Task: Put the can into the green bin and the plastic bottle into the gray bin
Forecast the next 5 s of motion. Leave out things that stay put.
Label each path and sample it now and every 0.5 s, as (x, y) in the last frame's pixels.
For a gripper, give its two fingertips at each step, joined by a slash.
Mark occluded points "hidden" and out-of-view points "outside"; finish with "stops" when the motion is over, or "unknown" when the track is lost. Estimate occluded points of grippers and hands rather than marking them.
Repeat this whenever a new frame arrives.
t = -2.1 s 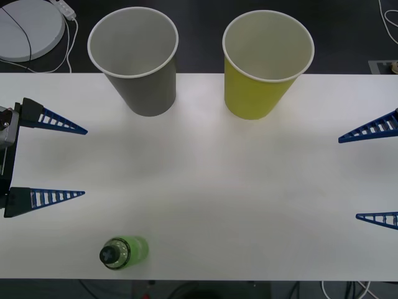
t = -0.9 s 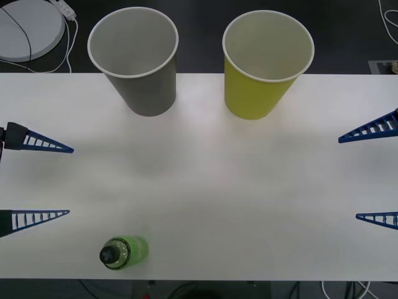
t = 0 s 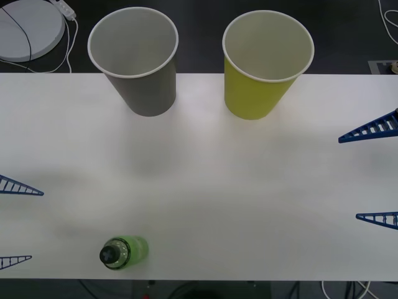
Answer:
robot's left gripper: (31, 254)/(43, 196) (24, 271)/(31, 213) (32, 291)/(38, 231) (56, 296)/(58, 239) (82, 294)/(82, 239) (97, 290)/(95, 237) (109, 285)/(105, 233) (125, 282)/(119, 230) (138, 277)/(130, 226) (142, 275)/(135, 230) (140, 258)/(138, 245)

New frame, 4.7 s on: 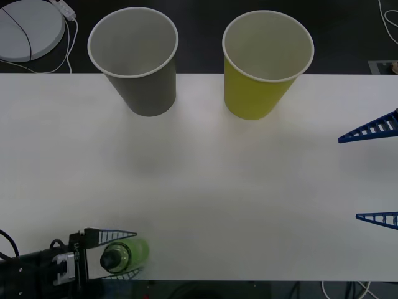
green plastic bottle: (125, 255) (121, 253) (114, 245) (101, 233) (86, 217) (75, 205) (63, 191) (48, 174) (39, 160) (38, 140) (34, 126)
robot's left gripper: (141, 266)/(137, 239) (140, 255)/(138, 242) (134, 247)/(131, 234) (122, 230)/(117, 219) (108, 208)/(101, 198) (98, 190)/(89, 181) (84, 175)/(75, 167) (70, 157)/(60, 150) (62, 144)/(52, 137) (62, 122)/(51, 116) (59, 111)/(49, 103)

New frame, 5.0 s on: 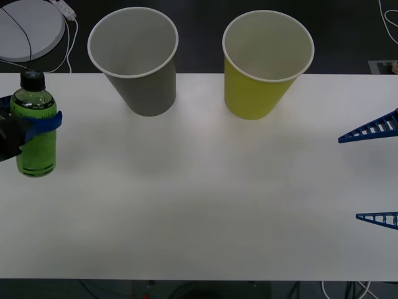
green plastic bottle: (34, 126) (29, 113) (18, 110) (24, 92) (40, 79) (55, 61) (71, 39) (85, 21) (99, 8) (115, 1) (123, 0)
robot's left gripper: (59, 111)/(49, 103) (55, 100)/(45, 93) (47, 98)/(38, 91) (53, 82)/(45, 75) (70, 72)/(62, 65) (84, 54)/(77, 47) (100, 34)/(93, 27) (115, 17)/(107, 10) (127, 5)/outside outside outside

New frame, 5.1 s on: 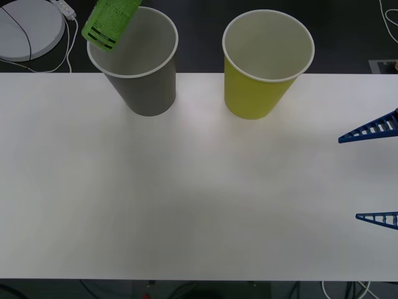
green plastic bottle: (124, 0) (135, 27) (145, 54) (139, 54) stops
robot's left gripper: outside outside (160, 6)/outside (159, 11)/outside (145, 23)/outside (120, 37)/(95, 1) (102, 64)/(77, 25) (96, 92)/(71, 52) (90, 128)/(75, 82) (72, 159)/(68, 104) (55, 190)/(59, 130)

